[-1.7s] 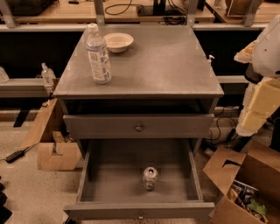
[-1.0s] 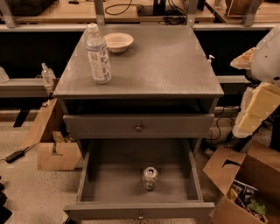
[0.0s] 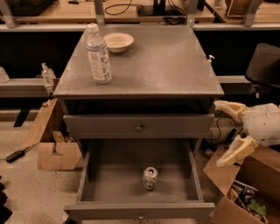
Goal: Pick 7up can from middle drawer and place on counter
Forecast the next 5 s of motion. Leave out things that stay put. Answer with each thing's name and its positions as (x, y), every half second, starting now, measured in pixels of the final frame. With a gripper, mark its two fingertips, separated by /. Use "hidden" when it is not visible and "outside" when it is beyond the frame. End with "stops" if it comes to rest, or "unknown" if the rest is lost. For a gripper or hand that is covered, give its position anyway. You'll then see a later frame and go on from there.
white gripper with yellow fingers: (214, 103)/(217, 165) (206, 112)/(206, 172) (197, 120)/(195, 179) (187, 130)/(181, 184) (178, 138)/(170, 187) (169, 146)/(159, 190) (158, 150)/(150, 194) (151, 152)/(145, 195) (147, 160)/(143, 189) (143, 167)/(142, 183) (143, 168)/(142, 183)

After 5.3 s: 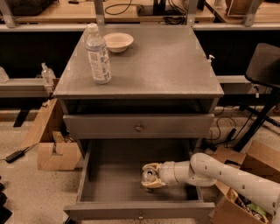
7up can: (149, 180) (150, 184) (156, 175) (162, 155) (163, 133) (169, 112) (184, 94) (193, 81) (206, 64) (219, 37) (216, 34)
white gripper with yellow fingers: (143, 168)/(141, 183) (142, 170)/(141, 187) (147, 157)/(145, 178) (154, 135)/(149, 156) (156, 111)/(150, 131) (163, 90)/(156, 108) (179, 72)/(173, 88) (188, 60)/(182, 72) (199, 42)/(192, 53) (213, 15)/(205, 26) (210, 12)/(202, 22)

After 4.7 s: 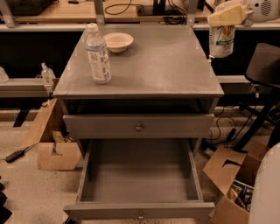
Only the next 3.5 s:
7up can: (222, 32) (213, 36) (196, 43) (181, 50) (176, 51) (173, 53) (173, 52) (171, 54)
white gripper with yellow fingers: (216, 9)/(208, 20) (207, 13)/(200, 23) (192, 20)/(184, 30) (178, 27)/(169, 37) (174, 29)/(164, 40) (171, 31)/(162, 42) (170, 31)/(161, 42) (170, 30)/(158, 43)

